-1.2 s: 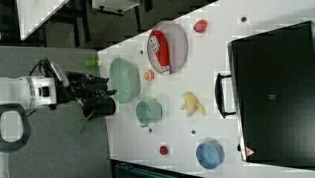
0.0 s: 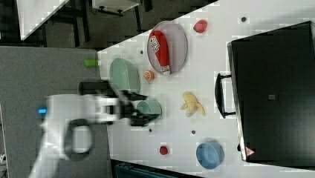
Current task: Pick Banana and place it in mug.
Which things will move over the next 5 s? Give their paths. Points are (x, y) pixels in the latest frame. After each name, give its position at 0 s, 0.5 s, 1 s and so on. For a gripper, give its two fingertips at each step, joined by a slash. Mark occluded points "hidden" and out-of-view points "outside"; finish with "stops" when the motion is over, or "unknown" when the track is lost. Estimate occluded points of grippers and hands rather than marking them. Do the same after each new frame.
yellow peeled toy banana: (192, 104) (192, 104) (192, 104) (189, 104) (181, 105) (172, 105) (158, 109) (133, 118) (109, 127) (113, 124) (125, 119)
robot gripper: (147, 97)/(159, 116) (165, 98)/(178, 114) (181, 99)/(193, 113) (185, 99)/(196, 112) (177, 100)/(186, 110) (168, 102)/(176, 109) (154, 106)/(161, 112) (130, 115)/(136, 121) (107, 123)/(112, 130) (111, 120)/(116, 127) (123, 116)/(129, 124)

